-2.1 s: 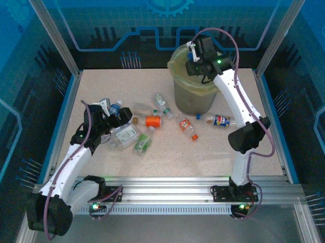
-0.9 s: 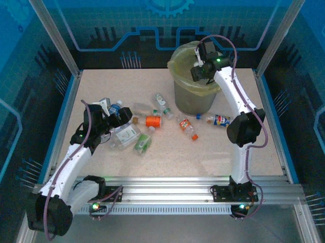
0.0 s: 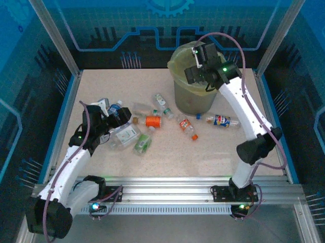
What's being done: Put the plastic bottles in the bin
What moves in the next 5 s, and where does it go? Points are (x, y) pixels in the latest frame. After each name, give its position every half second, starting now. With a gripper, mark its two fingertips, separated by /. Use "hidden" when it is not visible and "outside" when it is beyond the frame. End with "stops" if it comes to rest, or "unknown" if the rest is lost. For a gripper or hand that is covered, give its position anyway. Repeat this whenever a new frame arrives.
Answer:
bottle with orange cap: (186, 127) (186, 127) (186, 127) (186, 127) (186, 127) (186, 127) (186, 127) (183, 128) (180, 124) (178, 120) (181, 110)
robot's right gripper: (192, 74)/(212, 67) (186, 100)/(208, 93) (191, 123)/(211, 116) (185, 130)/(203, 123) (181, 133)/(197, 126) (182, 133)/(195, 127) (179, 130)/(191, 124) (178, 133)/(188, 127) (176, 134)/(184, 129) (176, 131)/(183, 126) (172, 105)/(180, 100)

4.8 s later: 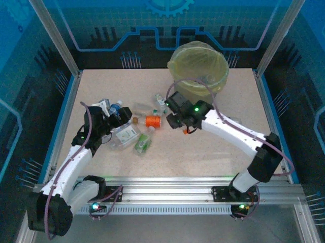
bottle with orange cap: (177, 118) (187, 98) (197, 77) (206, 62) (208, 67) hidden (207, 82) stops
robot's right gripper: (173, 120)/(181, 116) (182, 80)/(192, 75) (193, 65)/(202, 62) (201, 62)/(209, 59) (203, 68)/(213, 65) (201, 70)/(215, 65) (202, 67)/(222, 62) (218, 76)/(240, 77) (235, 95)/(255, 102) (230, 107)/(246, 115) (226, 109)/(239, 115)

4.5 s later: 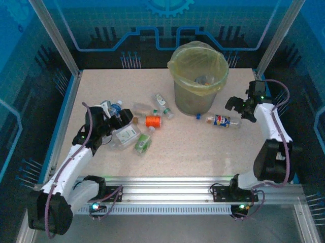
Pepsi bottle with blue cap: (220, 120) (219, 122) (219, 124) (217, 128) (214, 134) (212, 136) (212, 138) (210, 139) stops
robot's left gripper: (118, 120)/(131, 113) (118, 120)/(131, 113) (118, 120)/(131, 113) (119, 120)/(132, 114) (157, 125)/(171, 134) (179, 132)/(192, 143) (188, 135)/(199, 142) (188, 132)/(196, 136) (185, 130)/(193, 133) (174, 126)/(185, 128) (166, 119)/(184, 122)
robot's right gripper: (230, 107)/(246, 116) (226, 109)/(239, 115) (225, 115)/(237, 121) (222, 120)/(235, 127) (211, 125)/(225, 131) (209, 128)/(223, 134) (209, 130)/(223, 136) (205, 133)/(219, 138) (200, 137)/(214, 141) (200, 139)/(212, 142) (203, 137)/(211, 138)

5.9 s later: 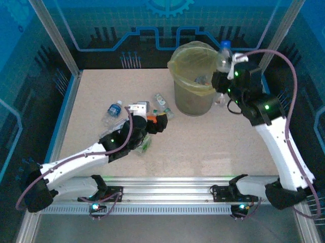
Pepsi bottle with blue cap: (222, 75) (199, 51) (191, 58) (193, 66) (196, 72) (199, 75) stops
green-label bottle with white cap: (144, 142) (144, 142) (144, 142) (144, 142) (144, 142) (144, 142) (144, 142) (144, 142) (144, 142) (150, 137) (157, 131)
robot's left gripper: (144, 113)/(163, 114) (141, 114)/(160, 116) (138, 115)/(157, 116) (137, 115)/(156, 116) (136, 116)/(156, 118) (137, 124)/(155, 127) (134, 143)/(151, 145) (132, 145)/(149, 148) (135, 146)/(150, 149) (142, 147)/(151, 149) (152, 139)/(160, 141)
robot's right gripper: (217, 75)/(226, 76) (193, 46)/(201, 45) (184, 60)/(192, 60) (184, 64)/(199, 66) (193, 62)/(212, 66) (210, 73)/(230, 80) (228, 100)/(248, 110) (226, 107)/(246, 116) (224, 107)/(244, 116) (216, 109)/(236, 117) (191, 110)/(210, 112)

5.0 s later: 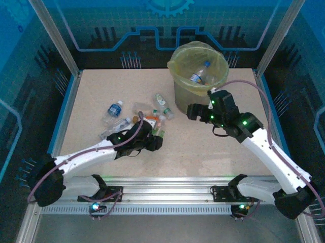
green-label bottle with white cap: (157, 131) (162, 124) (165, 122) (168, 121) (183, 98) (198, 72) (202, 68) (203, 74) (203, 79) hidden hidden
robot's left gripper: (152, 139)/(160, 141) (159, 129)/(166, 133) (163, 126)/(170, 130) (163, 125)/(172, 131) (157, 119)/(171, 128) (150, 119)/(165, 127) (147, 120)/(163, 126) (146, 120)/(162, 127) (145, 122)/(161, 128) (134, 121)/(152, 124) (121, 128)/(138, 128)
robot's right gripper: (191, 110)/(209, 112) (166, 108)/(180, 107) (164, 106)/(176, 105) (166, 105)/(171, 105) (184, 79)/(189, 79) (204, 46)/(210, 47) (207, 51)/(213, 52) (202, 62)/(207, 62) (195, 67)/(209, 68) (195, 68)/(214, 69) (197, 73)/(219, 72)

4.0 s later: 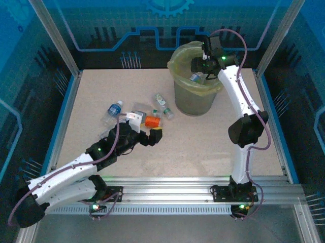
clear square bottle with white label: hidden hidden hidden (126, 137) (127, 137) (130, 139) (136, 142) (141, 143) stops
robot's left gripper: (145, 122)/(161, 128) (134, 121)/(152, 124) (121, 127)/(139, 128) (114, 128)/(132, 125) (113, 132)/(130, 128) (117, 135)/(133, 130) (125, 140)/(141, 136) (130, 142)/(147, 142) (131, 135)/(148, 137) (133, 140)/(149, 146) (132, 141)/(148, 149)
robot's right gripper: (195, 67)/(209, 68) (195, 68)/(214, 69) (197, 73)/(219, 72) (202, 86)/(226, 85) (204, 88)/(228, 89) (204, 90)/(227, 90) (203, 90)/(226, 90) stops

